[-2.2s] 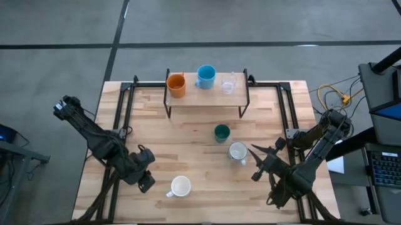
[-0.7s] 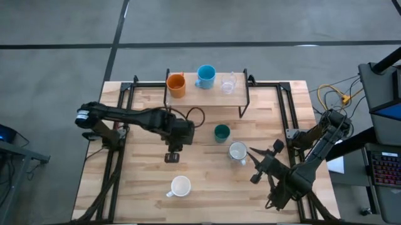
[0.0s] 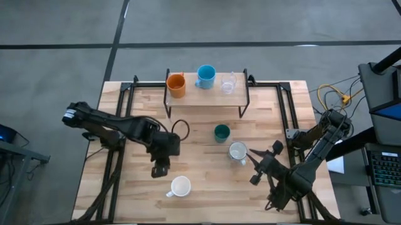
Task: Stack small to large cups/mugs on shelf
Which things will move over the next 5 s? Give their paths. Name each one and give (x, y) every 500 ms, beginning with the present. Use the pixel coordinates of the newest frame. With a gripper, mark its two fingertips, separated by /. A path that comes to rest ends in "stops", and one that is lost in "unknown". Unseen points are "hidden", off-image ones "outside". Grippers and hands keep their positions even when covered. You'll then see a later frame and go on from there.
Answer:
robot's left gripper: (171, 166)/(171, 168) (174, 179)/(174, 180) (179, 180)/(179, 182) (181, 178)/(181, 180) (174, 185)/(174, 187) (165, 187)/(165, 189) (165, 188)/(165, 190) (160, 193)/(160, 195) (158, 195)/(158, 197) (163, 199)/(163, 202) (164, 198)/(164, 201)

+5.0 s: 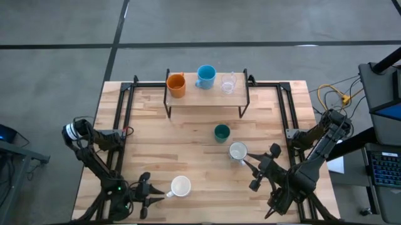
plain white mug: (180, 186) (180, 186) (180, 186) (178, 184) (173, 178) (176, 166) (184, 142) (192, 111) (196, 102) (199, 98) (202, 94)
robot's left gripper: (164, 198)/(164, 201) (167, 197)/(167, 200) (169, 197)/(169, 201) (170, 194)/(170, 198) (171, 195)/(171, 195) (177, 187)/(177, 187) (187, 155)/(187, 155) (197, 120)/(197, 120) (212, 116)/(212, 116) (211, 108)/(211, 108) (209, 105)/(209, 105)

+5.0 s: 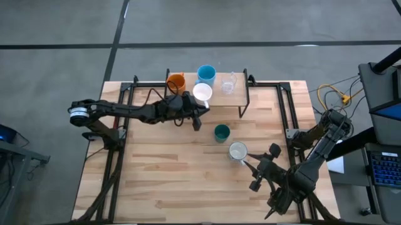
robot's left gripper: (209, 105)/(209, 105) (207, 104)/(207, 104) (205, 102)/(205, 102) (205, 102)/(206, 103) (205, 102)/(206, 103) (200, 102)/(201, 104) (191, 107)/(192, 109) (176, 140)/(175, 142) (173, 158)/(172, 160) (170, 159)/(169, 161) (171, 162)/(171, 164)
robot's right gripper: (244, 160)/(247, 155) (244, 160)/(247, 155) (244, 160)/(247, 155) (243, 161)/(247, 155) (243, 161)/(247, 155) (243, 160)/(247, 155) (243, 160)/(247, 155) (242, 153)/(246, 148) (240, 151)/(244, 147) (237, 155)/(241, 151) (231, 155)/(234, 152)

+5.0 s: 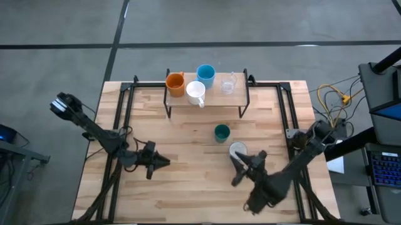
robot's right gripper: (231, 155)/(234, 152) (241, 133)/(245, 130) (242, 123)/(245, 121) (226, 128)/(228, 125) (225, 124)/(228, 121) (227, 127)/(230, 123) (226, 129)/(230, 124) (230, 129)/(233, 124) (247, 118)/(253, 114) (245, 151)/(251, 147) (240, 165)/(247, 162)

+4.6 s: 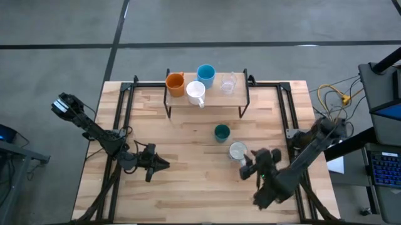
patterned white mug with dark rim: (237, 153) (237, 153) (237, 153) (237, 153) (237, 153) (237, 153) (237, 153) (237, 153) (239, 153) (249, 155) (253, 157)
robot's right gripper: (244, 153)/(251, 150) (241, 166)/(247, 163) (247, 174)/(252, 170) (241, 176)/(246, 172) (240, 175)/(244, 171) (240, 171)/(246, 167) (241, 170)/(247, 165) (239, 165)/(244, 160) (238, 165)/(243, 161) (239, 164)/(240, 163) (240, 164)/(240, 163)

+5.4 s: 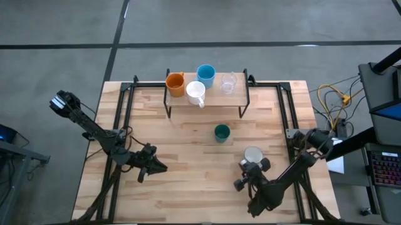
patterned white mug with dark rim: (253, 157) (249, 134) (233, 115) (221, 100) (217, 95) (214, 93) stops
robot's right gripper: (239, 163)/(239, 163) (237, 144)/(237, 144) (224, 126)/(224, 126) (211, 111)/(211, 111) (203, 107)/(203, 107) (203, 103)/(203, 103) (204, 102)/(204, 102) (204, 103)/(205, 102) (204, 104)/(206, 101) (210, 103)/(211, 101) (217, 114)/(217, 111)

